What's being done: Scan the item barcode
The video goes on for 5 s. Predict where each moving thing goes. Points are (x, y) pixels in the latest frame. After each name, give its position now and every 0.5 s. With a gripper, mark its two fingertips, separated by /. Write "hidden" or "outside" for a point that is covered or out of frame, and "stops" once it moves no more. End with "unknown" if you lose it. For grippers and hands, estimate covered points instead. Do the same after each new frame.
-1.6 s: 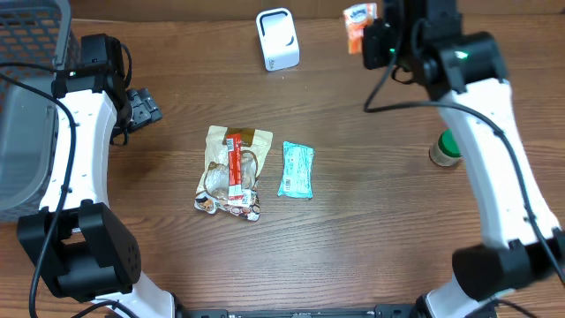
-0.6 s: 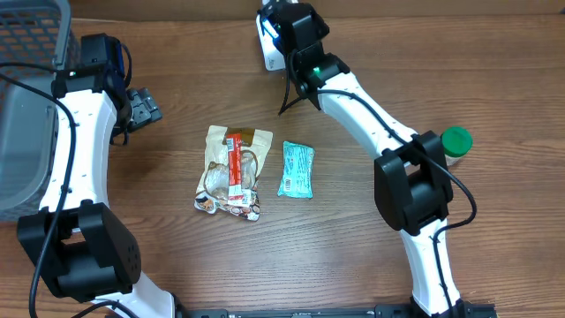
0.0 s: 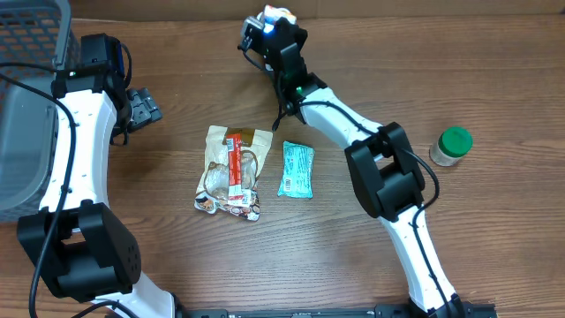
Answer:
small orange packet: (277, 18) (281, 19) (284, 20) hidden (413, 158) (414, 158) hidden hidden hidden hidden hidden
robot's right gripper: (285, 19)/(285, 19) (288, 26)/(288, 26) (298, 19)/(298, 19) (377, 102)/(377, 102) (404, 150)/(424, 150) (355, 135)/(375, 138) (298, 171)/(335, 169) (293, 170)/(330, 167) (292, 167)/(329, 164) (293, 167)/(330, 164) (275, 142)/(309, 141)

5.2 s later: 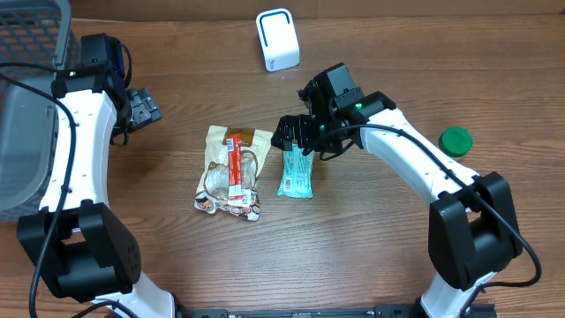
teal packet: (297, 170) (297, 170) (297, 170) (297, 170) (297, 170) (321, 166) (332, 162) (331, 162) (332, 161) (337, 154) (341, 134)
robot's right gripper: (273, 142)/(307, 143) (273, 143)/(308, 143) (274, 143)/(308, 143) (301, 141)/(302, 141) (304, 161)/(317, 164) (332, 159)/(336, 162) (337, 152)/(352, 158) (337, 146)/(351, 151) (336, 156)/(340, 157) (344, 148)/(345, 148) (347, 129)/(347, 129)

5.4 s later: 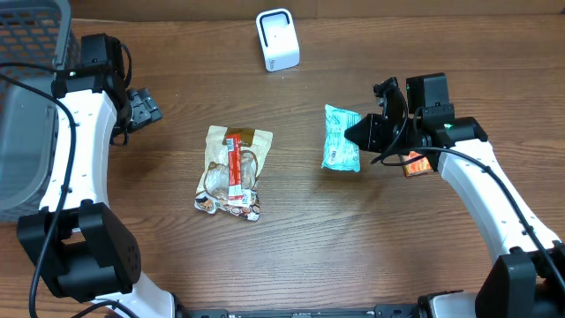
teal packet: (342, 139) (344, 140) (344, 140) (332, 134) (328, 132) (325, 131) (321, 128) (322, 129) (321, 129) (319, 130) (320, 134)
robot's left gripper: (107, 135)/(149, 116) (107, 135)/(148, 115) (170, 118)/(198, 107) (257, 119)/(276, 121) (299, 124)/(321, 132) (312, 131)/(323, 136) (314, 130)/(314, 130) (318, 132)/(318, 132) (314, 135)/(314, 135) (301, 128)/(301, 128) (243, 112)/(244, 112)
robot's right gripper: (348, 134)/(348, 134) (351, 135)/(351, 135) (351, 135)/(351, 135) (339, 131)/(339, 131) (335, 133)/(335, 133) (331, 127)/(331, 127) (327, 121)/(334, 125) (324, 118)/(333, 120) (323, 118)/(324, 118) stops

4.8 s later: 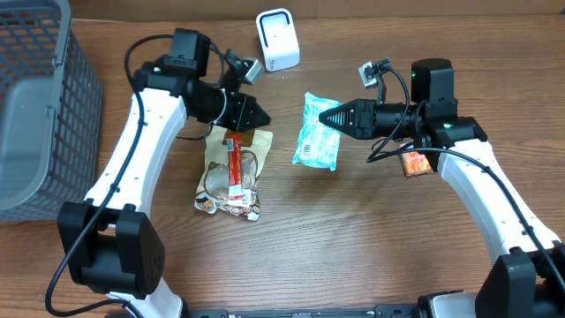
teal packet: (319, 133) (322, 136) (331, 124) (337, 115) hidden hidden (270, 7) (273, 5) (270, 10) (267, 21) (268, 22)
robot's left gripper: (265, 115)/(265, 115) (181, 108)/(194, 107) (138, 112)/(182, 104) stops
robot's right gripper: (322, 120)/(322, 119) (326, 123)/(327, 123) (332, 120)/(333, 120) (352, 82)/(354, 82) (364, 14)/(367, 12) (274, 13)/(276, 11) (266, 6)/(268, 5) outside (273, 8)/(274, 7) (268, 21)/(269, 20) (263, 25)/(264, 24)

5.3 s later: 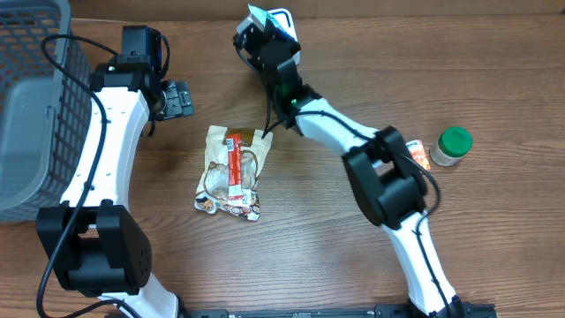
teal packet: (269, 21) (314, 77) (358, 132) (394, 177) (397, 178) (406, 178) (407, 175) stops
robot's right gripper: (268, 20)/(270, 19) (321, 47)/(323, 46) (366, 165)/(368, 164) (374, 158)/(399, 152) (362, 164)/(379, 163) (375, 173)/(390, 171) (354, 147)/(369, 147) (246, 154)/(258, 153) (218, 172)/(232, 170) (225, 178)/(239, 176) (228, 182)/(243, 180)

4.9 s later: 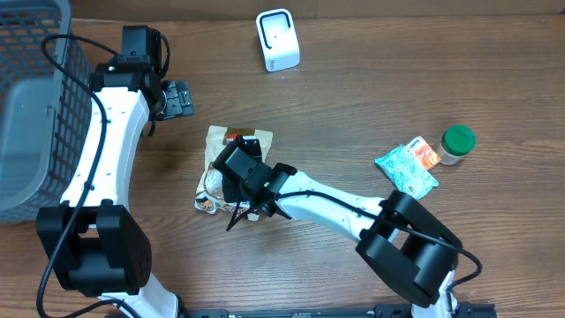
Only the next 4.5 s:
red stick sachet: (235, 169) (235, 169) (239, 169) (247, 170) (260, 167) (287, 142) (294, 104) (288, 55) (292, 34) (298, 25)
robot's right gripper: (228, 182)/(242, 180) (231, 183)/(243, 182) (239, 184)/(239, 184) (252, 168)/(252, 168) (278, 187)/(278, 187) (309, 168)/(309, 168) (320, 109)/(320, 109) (312, 70)/(312, 70) (307, 41)/(307, 41) (312, 41)/(312, 41)

